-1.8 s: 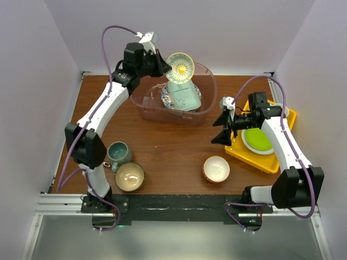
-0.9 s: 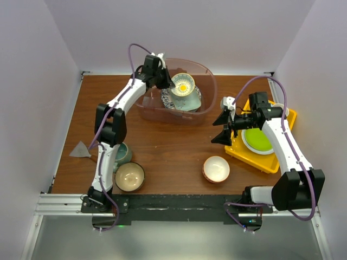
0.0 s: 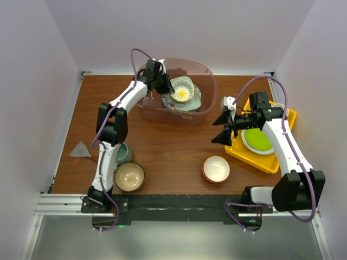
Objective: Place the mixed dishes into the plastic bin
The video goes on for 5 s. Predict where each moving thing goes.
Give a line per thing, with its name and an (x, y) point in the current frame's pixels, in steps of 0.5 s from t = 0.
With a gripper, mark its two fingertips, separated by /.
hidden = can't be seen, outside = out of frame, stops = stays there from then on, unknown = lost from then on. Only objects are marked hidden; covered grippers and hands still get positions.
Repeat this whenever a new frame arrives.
white bowl with orange rim: (216, 169) (216, 169) (216, 169) (216, 169) (216, 169) (216, 169) (216, 169) (216, 169) (216, 167) (213, 163) (203, 154)
robot's left gripper: (173, 92)/(174, 91) (169, 92)/(176, 91) (159, 76)/(174, 75) (146, 77)/(163, 77) (131, 93)/(149, 97) (127, 105)/(145, 111) (125, 105)/(143, 111) (124, 106)/(143, 112) (124, 107)/(143, 113) (128, 107)/(145, 114) (139, 111)/(154, 119)
robot's right gripper: (211, 141)/(213, 124) (211, 141)/(213, 124) (212, 141)/(213, 124) (212, 141)/(215, 124) (216, 138)/(221, 121) (211, 143)/(214, 126) (216, 160)/(212, 146) (212, 161)/(211, 158) (212, 158)/(212, 158) (207, 153)/(207, 152) (201, 144)/(201, 144)

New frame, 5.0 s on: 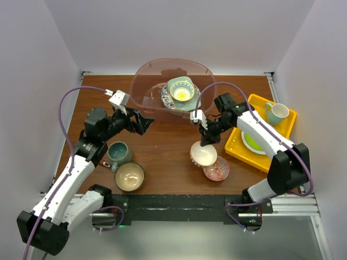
white bowl with orange rim: (203, 154) (203, 149) (204, 145) stops
robot's left gripper: (138, 111)/(153, 119) (150, 123)/(162, 129) (160, 132)/(174, 136) (164, 134)/(180, 135) (166, 136)/(183, 135) (172, 139)/(190, 139) (173, 141)/(191, 141) (174, 143)/(193, 143) (176, 144)/(195, 145) (179, 145)/(198, 146) (191, 144)/(193, 144)
robot's right gripper: (201, 144)/(201, 144) (201, 141)/(201, 141) (205, 136)/(205, 136) stops

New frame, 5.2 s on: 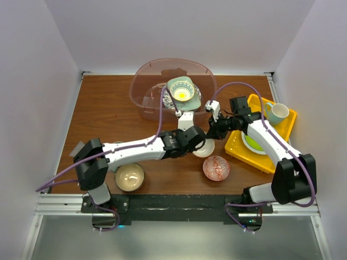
white bowl with orange rim: (202, 145) (199, 146) (195, 147) (189, 143) (183, 140) (177, 136) (174, 128) (172, 116) (169, 106) (167, 95) (166, 85)
robot's left gripper: (190, 143)/(190, 143) (186, 143)/(187, 143) (183, 144)/(183, 144) (172, 142)/(173, 142) (169, 140)/(170, 140) (165, 133)/(166, 134) (164, 124)/(164, 124) (162, 112)/(162, 112) (159, 102)/(160, 102) (156, 93)/(157, 93) (156, 84)/(156, 84)
robot's right gripper: (206, 136)/(207, 136) (204, 139)/(204, 137) (201, 142)/(203, 138) (203, 145)/(205, 134) (205, 146)/(207, 133) (205, 146)/(208, 133) stops

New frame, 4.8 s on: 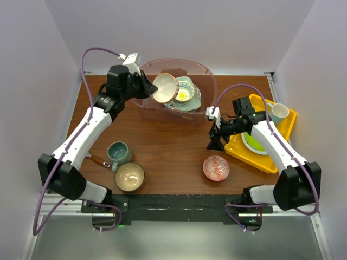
white bowl with orange rim: (165, 88) (167, 81) (170, 74) (175, 76) (179, 81) (183, 85) (183, 88) stops
robot's left gripper: (156, 88)/(156, 88) (156, 80)/(157, 80) (160, 75)/(161, 75) (167, 79)/(167, 79) (172, 85)/(172, 85) (172, 85)/(174, 85) (168, 84)/(178, 84) (159, 67)/(174, 66) (143, 73)/(160, 73) (132, 88)/(150, 93) (128, 107)/(146, 113)
robot's right gripper: (207, 148)/(209, 134) (207, 148)/(209, 134) (207, 148)/(209, 133) (207, 147)/(209, 133) (207, 147)/(209, 133) (207, 147)/(209, 133) (207, 147)/(210, 132) (208, 147)/(210, 132) (208, 148)/(209, 132) (210, 156)/(207, 136) (209, 161)/(204, 142)

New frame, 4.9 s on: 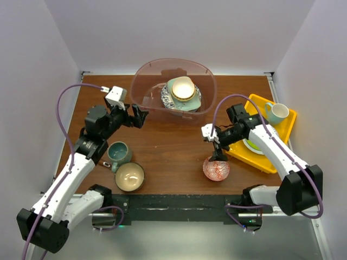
red patterned bowl: (216, 168) (216, 168) (216, 168) (216, 168) (216, 168) (209, 168) (203, 167) (201, 162) (201, 156) stops
robot's left gripper: (130, 105)/(147, 111) (128, 107)/(146, 114) (128, 108)/(146, 115) (128, 108)/(146, 115) (128, 108)/(146, 115) (128, 108)/(146, 115) (131, 109)/(148, 117) (138, 114)/(153, 121) (146, 122)/(159, 128) (158, 130)/(171, 137) (165, 134)/(179, 141)
robot's right gripper: (209, 160)/(204, 141) (211, 163)/(205, 144) (211, 165)/(204, 147) (210, 165)/(203, 148) (210, 162)/(207, 157) (208, 161)/(208, 160) (200, 157)/(200, 157) (202, 148)/(202, 148) (202, 145)/(203, 144) stops

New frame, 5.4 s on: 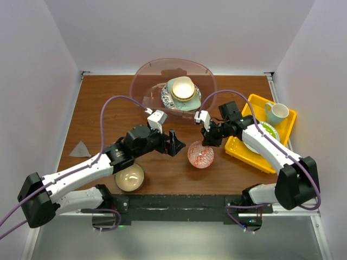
red patterned bowl: (201, 155) (201, 155) (201, 155) (201, 155) (201, 154) (199, 155) (190, 155) (177, 147) (171, 134) (170, 117) (169, 107)
robot's left gripper: (170, 137)/(185, 144) (174, 140)/(190, 146) (175, 142)/(193, 147) (178, 143)/(195, 148) (185, 148)/(191, 150) (188, 148)/(188, 148) (180, 148)/(180, 148) (167, 141)/(167, 141) (159, 130)/(159, 130) (159, 112)/(159, 112) (158, 101)/(159, 101)
robot's right gripper: (203, 144)/(203, 144) (203, 144)/(203, 144) (203, 144)/(203, 144) (203, 144)/(203, 144) (203, 144)/(204, 144) (203, 144)/(203, 144) (200, 153)/(203, 140) (203, 153)/(206, 137) (204, 152)/(208, 136) stops

